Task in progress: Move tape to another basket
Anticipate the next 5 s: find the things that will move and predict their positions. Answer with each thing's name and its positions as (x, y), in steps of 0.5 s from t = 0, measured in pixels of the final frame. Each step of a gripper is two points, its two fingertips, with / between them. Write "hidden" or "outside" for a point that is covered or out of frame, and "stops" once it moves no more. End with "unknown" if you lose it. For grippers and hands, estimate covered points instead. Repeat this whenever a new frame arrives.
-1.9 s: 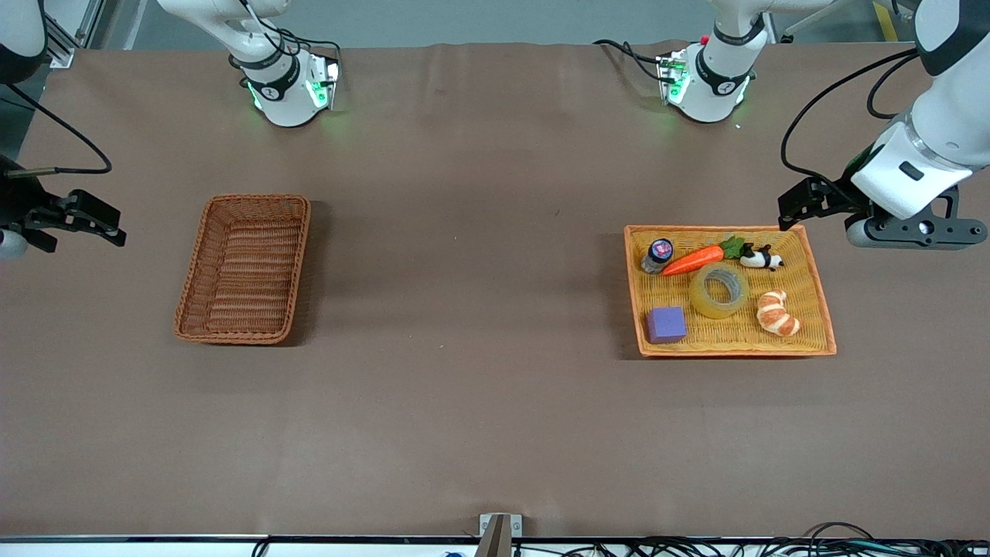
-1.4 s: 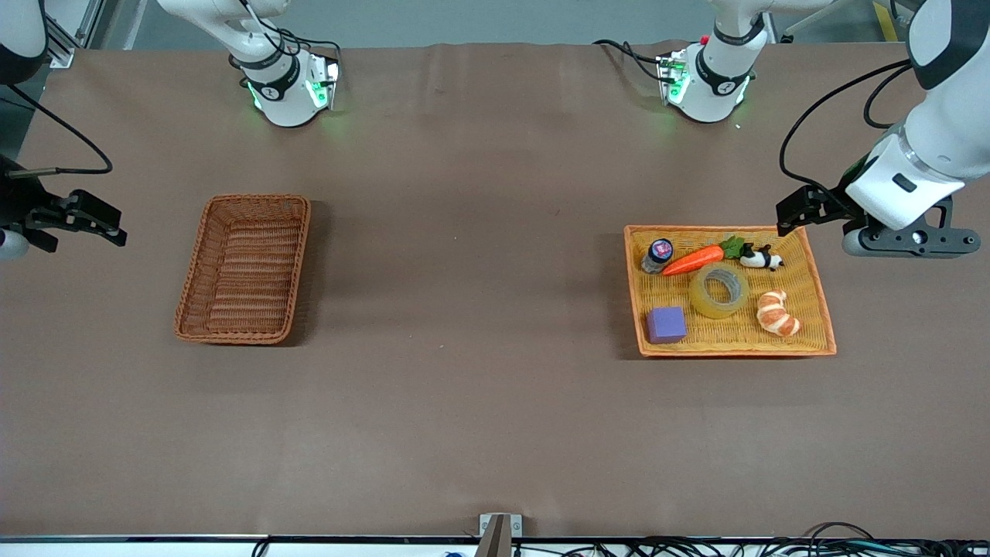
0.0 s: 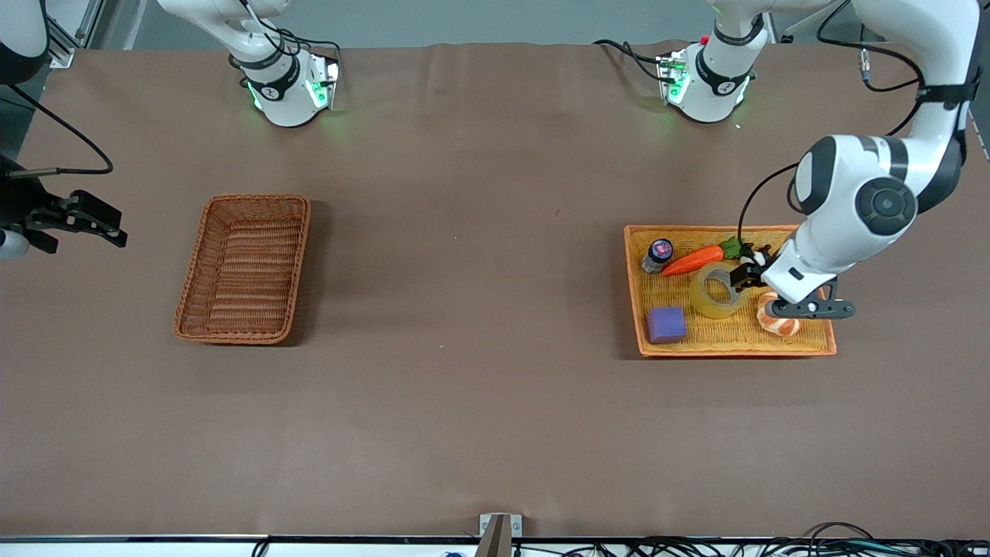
yellow tape roll: (718, 289) (718, 289) (717, 289) (694, 287) (644, 282) (593, 277) (546, 274) (503, 274) (459, 274) (442, 273) (442, 272)
robot's left gripper: (739, 288)/(786, 289) (716, 290)/(758, 292) (718, 291)/(753, 294) (731, 294)/(742, 294) (752, 287)/(763, 288) (669, 287)/(680, 290) (536, 287)/(546, 290) (466, 281)/(476, 283) (455, 267)/(465, 270) (441, 263)/(479, 271) (511, 271)/(558, 278)
robot's right gripper: (59, 247)/(123, 242) (59, 248)/(123, 242) (59, 248)/(123, 242) (59, 248)/(123, 242) (59, 247)/(123, 241) (60, 248)/(124, 242) (75, 251)/(138, 245) (151, 274)/(207, 270) (185, 277)/(239, 272) (274, 291)/(323, 291) (357, 270)/(401, 271)

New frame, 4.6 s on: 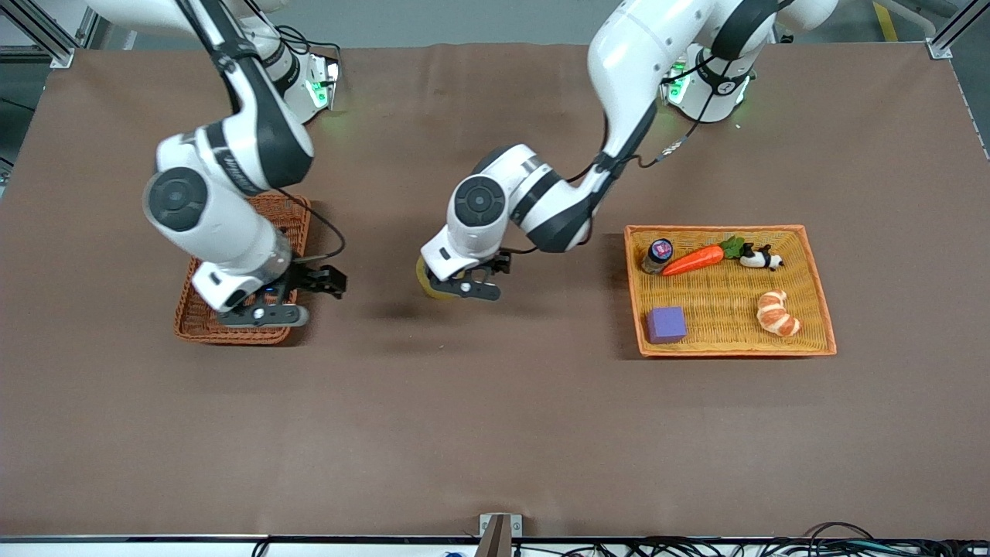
yellow tape roll: (442, 272) (442, 272) (442, 272) (440, 274) (414, 279) (340, 282) (272, 275) (257, 274) stops
robot's left gripper: (448, 262)/(490, 269) (536, 267)/(585, 274) (691, 247)/(748, 257) (839, 234)/(898, 241) (839, 233)/(901, 241) (820, 232)/(882, 239) (802, 227)/(864, 233) (807, 228)/(869, 233) (808, 217)/(871, 219) (798, 215)/(860, 217) (806, 216)/(868, 217)
robot's right gripper: (289, 295)/(337, 293) (372, 265)/(415, 266) (404, 262)/(443, 262) (411, 271)/(434, 270) (404, 278)/(413, 278) (302, 284)/(312, 283) (245, 279)/(255, 277) (225, 280)/(234, 277) (209, 288)/(237, 279) (166, 310)/(216, 294) (108, 280)/(168, 274)

